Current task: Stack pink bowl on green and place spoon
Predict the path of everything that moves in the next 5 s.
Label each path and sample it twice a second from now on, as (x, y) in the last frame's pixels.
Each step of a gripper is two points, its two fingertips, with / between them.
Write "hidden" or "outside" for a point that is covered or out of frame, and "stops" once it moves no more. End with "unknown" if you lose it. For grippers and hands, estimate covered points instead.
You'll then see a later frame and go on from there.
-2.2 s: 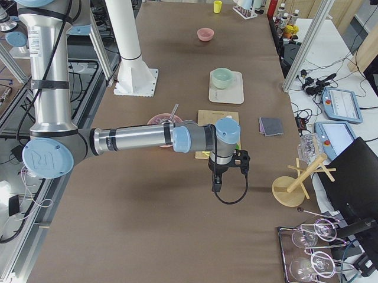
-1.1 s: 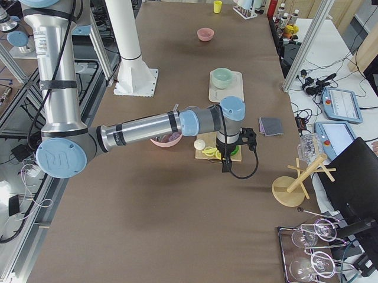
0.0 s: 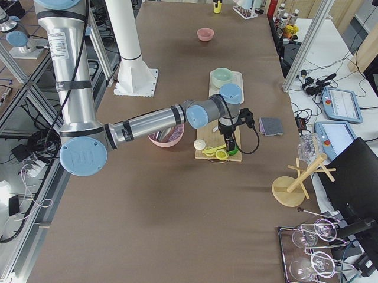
small pink bowl: (206, 34) (206, 34) (206, 34) (206, 34) (206, 34) (206, 34) (207, 35) (207, 35) (212, 34) (216, 33) (219, 43)
robot's left gripper: (219, 4)/(215, 8) (214, 15)/(210, 19) (212, 22)/(209, 26) (212, 28)/(209, 30) (210, 29)/(209, 30) (209, 30)/(208, 31) (209, 31)/(207, 32) (208, 31)/(208, 31) (209, 30)/(209, 31) (215, 29)/(215, 29) (218, 37)/(218, 37)
robot's right gripper: (223, 135)/(228, 150) (218, 130)/(223, 144) (216, 129)/(221, 142) stops

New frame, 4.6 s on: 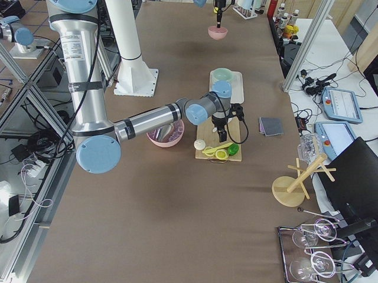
small pink bowl: (217, 32) (220, 45) (222, 58) (224, 68) (223, 70) (222, 72) (222, 74) (223, 74) (223, 74) hidden hidden
robot's left gripper: (217, 29)/(217, 29) (217, 40)/(217, 41) (219, 57)/(219, 57) (221, 63)/(221, 63) (220, 67)/(220, 67) (220, 68)/(220, 68) (220, 69)/(220, 69) (222, 67)/(222, 70) (224, 57)/(225, 61) (225, 31)/(226, 33) (221, 10)/(219, 13)
robot's right gripper: (217, 128)/(221, 141) (217, 127)/(222, 140) (217, 127)/(222, 140) (217, 127)/(222, 140) (217, 127)/(222, 140) (217, 127)/(222, 141) (217, 127)/(222, 140) (217, 127)/(222, 140) (218, 125)/(223, 138) (220, 117)/(226, 129) (218, 111)/(226, 122)

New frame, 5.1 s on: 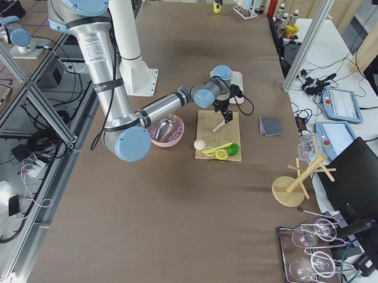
white spoon: (223, 123) (223, 123) (223, 123) (224, 122) (227, 112) (232, 100) (236, 87) (233, 80) (227, 74) (222, 69) (219, 74)
robot's left gripper: (219, 6)/(216, 9) (215, 1)/(211, 4) (215, 0)/(211, 3) (215, 0)/(211, 3) (214, 0)/(211, 4) outside/(208, 3) outside stops
robot's right gripper: (217, 113)/(226, 123) (213, 120)/(223, 129) (214, 126)/(220, 132) (217, 127)/(219, 129) (219, 126)/(221, 128) (224, 114)/(226, 116) (228, 92)/(229, 94) (224, 73)/(224, 75) (217, 68)/(217, 70) (214, 71)/(215, 72) (214, 70)/(216, 74)

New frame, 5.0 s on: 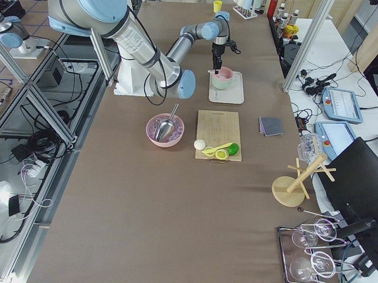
robot's right gripper: (214, 70)/(216, 74) (222, 67)/(225, 74) (246, 90)/(250, 100) (258, 128)/(265, 142) (246, 173)/(253, 192) (220, 195)/(223, 216) (210, 189)/(211, 210) (209, 186)/(210, 207) stops

